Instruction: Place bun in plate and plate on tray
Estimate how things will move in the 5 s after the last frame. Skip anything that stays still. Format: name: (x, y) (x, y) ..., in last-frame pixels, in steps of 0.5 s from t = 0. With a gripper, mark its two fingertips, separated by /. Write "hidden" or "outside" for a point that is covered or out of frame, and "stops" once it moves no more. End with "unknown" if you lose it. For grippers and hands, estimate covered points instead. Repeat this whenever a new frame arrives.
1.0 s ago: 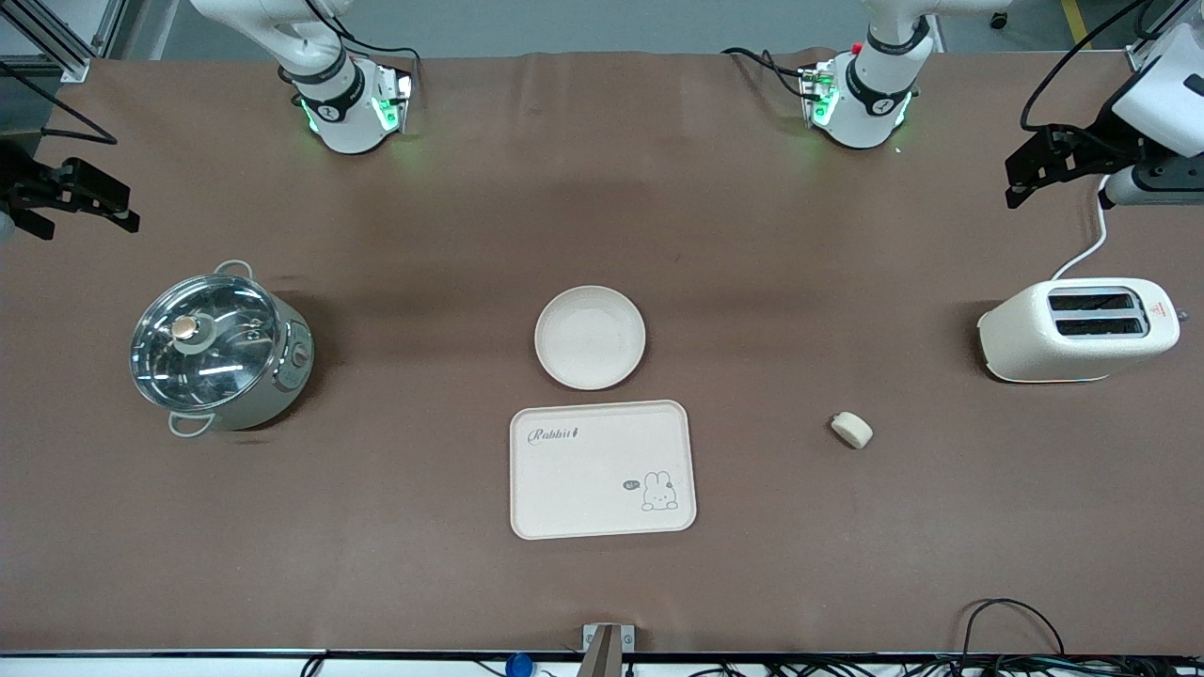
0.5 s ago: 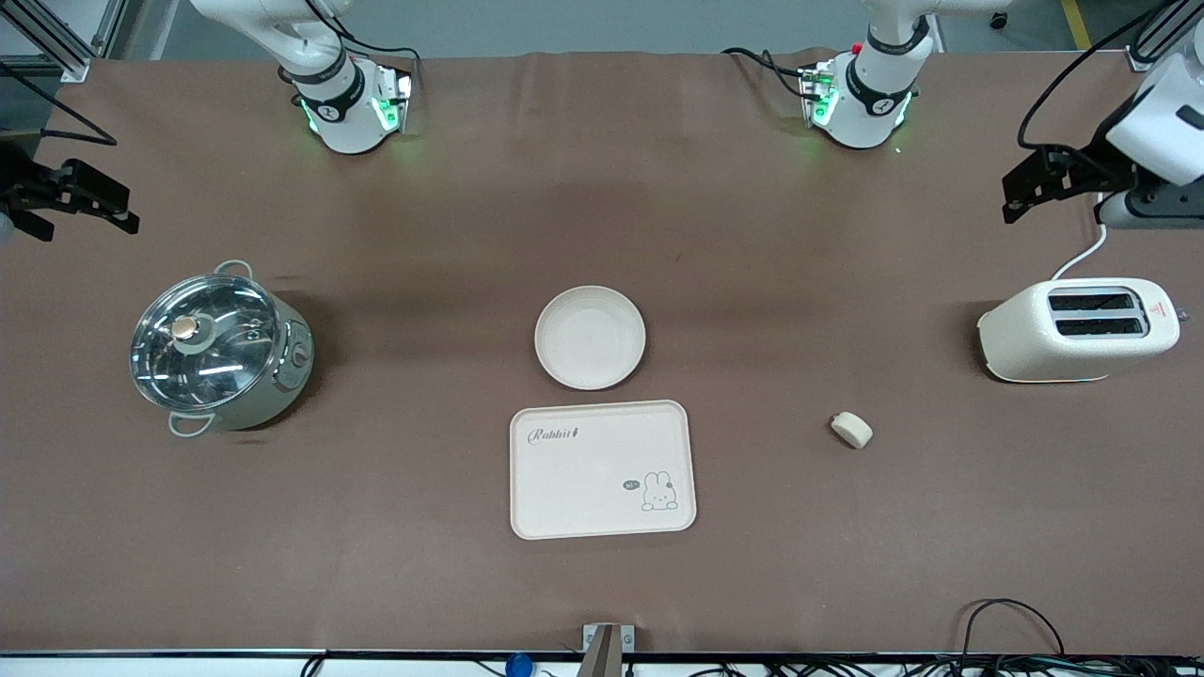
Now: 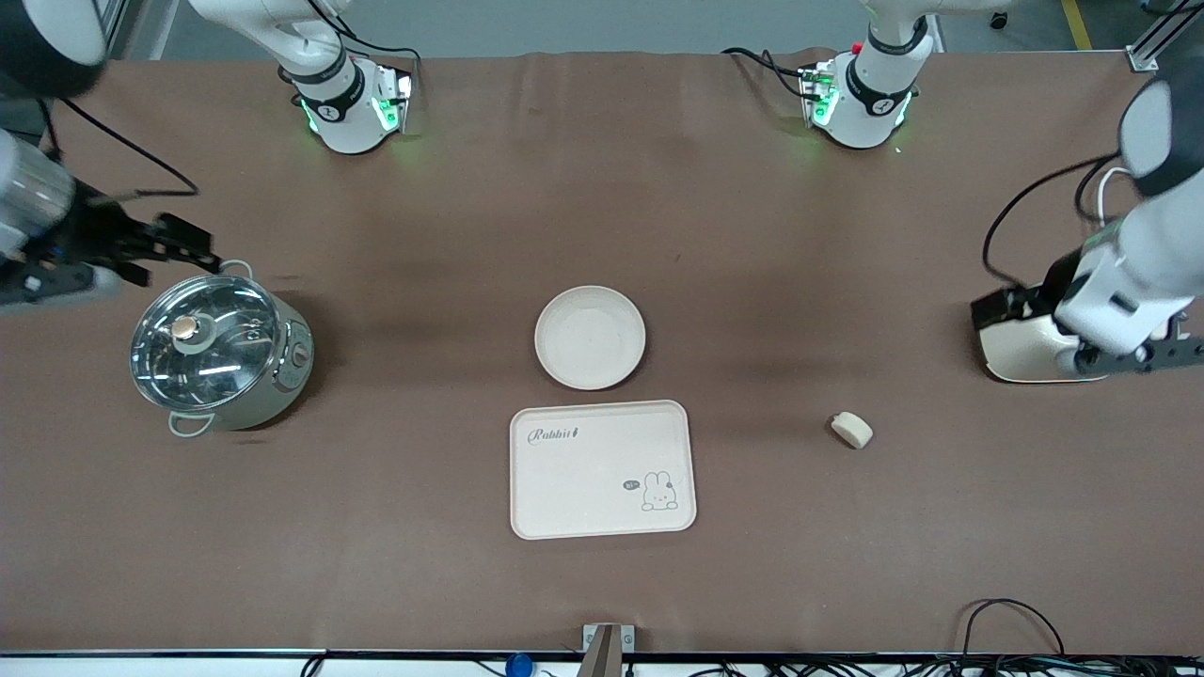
small white bun: (852, 429) (852, 429) (852, 429) (852, 429) hidden hidden hidden hidden (619, 357) (640, 395) (639, 434)
round cream plate: (591, 337) (591, 337) (591, 337) (591, 337) (591, 337) (591, 337) (592, 338) (594, 338) (602, 348) (623, 384) (622, 423)
robot's left gripper: (979, 322)/(1050, 315) (908, 411)/(958, 386) (851, 447)/(888, 414) (843, 444)/(866, 424) (772, 428)/(781, 419) (649, 371)/(658, 362) (605, 355)/(618, 341) (600, 373)/(630, 341) (719, 405)/(765, 367) (904, 385)/(965, 353) (1007, 288)/(1089, 272)
robot's right gripper: (148, 278)/(214, 267) (312, 323)/(365, 315) (415, 326)/(459, 322) (486, 317)/(528, 314) (528, 325)/(565, 325) (541, 331)/(560, 331) (542, 333)/(554, 333) (548, 334)/(550, 334) (551, 343)/(553, 343) (572, 376)/(574, 376) (556, 423)/(558, 423)

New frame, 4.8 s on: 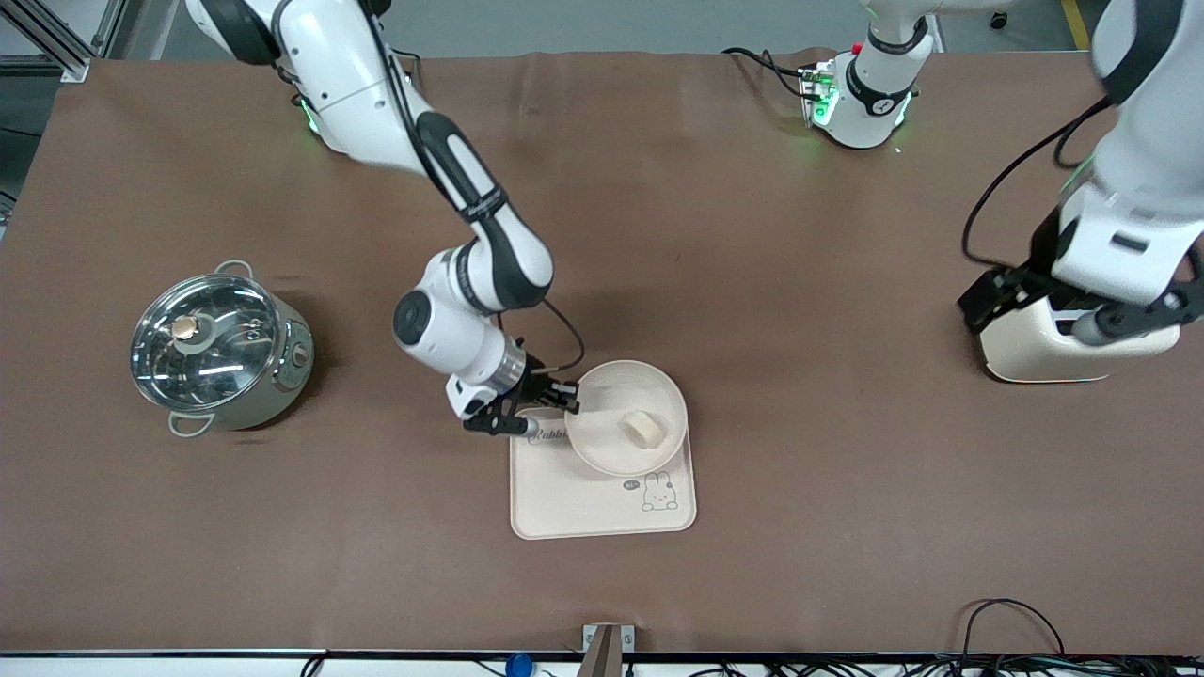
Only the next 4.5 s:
small white bun: (643, 429) (632, 443) (622, 456) (614, 463) (603, 473) stops
round cream plate: (626, 418) (615, 434) (605, 449) (597, 455) (586, 462) stops
robot's left gripper: (975, 325)/(1052, 303) (1042, 221)/(1129, 214) (1018, 204)/(1101, 200) (1010, 205)/(1093, 202) stops
robot's right gripper: (573, 410)/(575, 410) (547, 443)/(549, 443) (554, 443)/(556, 443) (547, 447)/(549, 447) (535, 454)/(538, 455) (521, 457)/(542, 460) (481, 443)/(522, 448) (314, 372)/(368, 372) (133, 256)/(205, 256) (45, 214)/(124, 218)

